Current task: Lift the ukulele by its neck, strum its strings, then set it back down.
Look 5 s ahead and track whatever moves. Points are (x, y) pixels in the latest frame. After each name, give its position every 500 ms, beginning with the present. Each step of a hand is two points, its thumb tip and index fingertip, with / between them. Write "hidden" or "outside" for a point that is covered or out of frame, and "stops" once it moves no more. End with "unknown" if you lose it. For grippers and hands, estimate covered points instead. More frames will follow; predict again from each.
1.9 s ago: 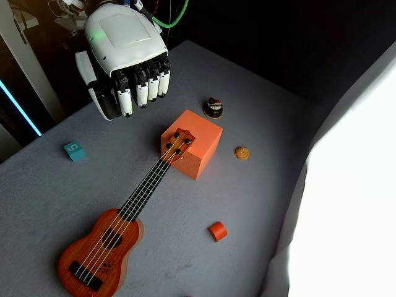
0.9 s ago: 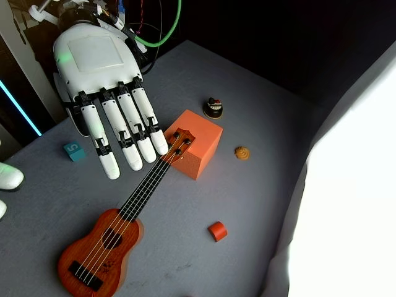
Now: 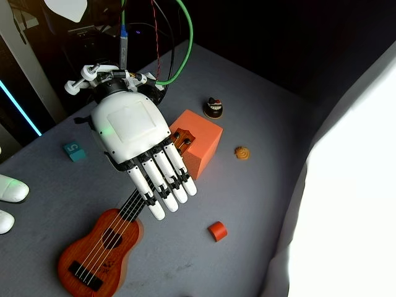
small brown ukulele: (118, 226) (118, 226) (118, 226) (118, 226) (118, 225) (118, 225) (107, 220) (93, 213) (83, 190) (72, 168) (64, 160)
right white robot hand: (121, 170)/(161, 218) (123, 175)/(163, 224) (126, 180)/(165, 230) (127, 183)/(165, 231) (126, 185)/(165, 230) (126, 188)/(164, 230) (123, 186)/(148, 216) (120, 183)/(128, 199) (113, 160)/(122, 177) (106, 137)/(114, 158) (98, 129)/(107, 151)
left white robot hand: (0, 150)/(28, 192) (1, 150)/(30, 190) (1, 150)/(31, 188) (2, 149)/(33, 185) (3, 148)/(35, 183) (4, 146)/(36, 181) (3, 148)/(36, 182) (2, 150)/(35, 184) (1, 169)/(15, 203) (0, 167)/(22, 207) (0, 123)/(59, 165)

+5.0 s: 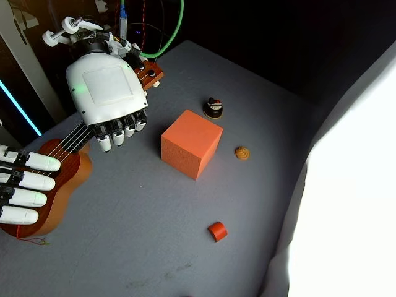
small brown ukulele: (64, 160) (59, 162) (61, 162) (63, 161) (62, 162) (57, 168) (49, 180) (51, 190) (62, 198) (70, 199) (74, 203)
right white robot hand: (98, 129)/(107, 151) (93, 131)/(102, 153) (94, 131)/(103, 154) (95, 131)/(105, 154) (95, 132)/(105, 155) (92, 138)/(100, 160) (86, 151)/(93, 172) (88, 162)/(93, 182) (93, 169)/(102, 189) (88, 174)/(110, 189) (80, 177)/(115, 194)
left white robot hand: (0, 123)/(59, 165) (0, 113)/(58, 150) (0, 113)/(56, 150) (0, 106)/(57, 140) (0, 97)/(55, 127) (0, 108)/(47, 139) (0, 139)/(36, 176) (0, 150)/(28, 187) (0, 147)/(35, 182) (0, 145)/(38, 178) (0, 144)/(41, 176)

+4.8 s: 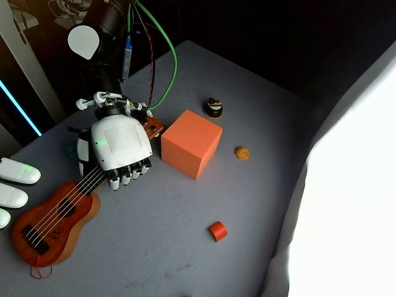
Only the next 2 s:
small brown ukulele: (75, 200) (73, 208) (72, 216) (71, 220) (71, 220)
right white robot hand: (85, 178)/(115, 189) (71, 177)/(114, 202) (57, 176)/(113, 214) (57, 167)/(117, 203) (78, 144)/(129, 157)

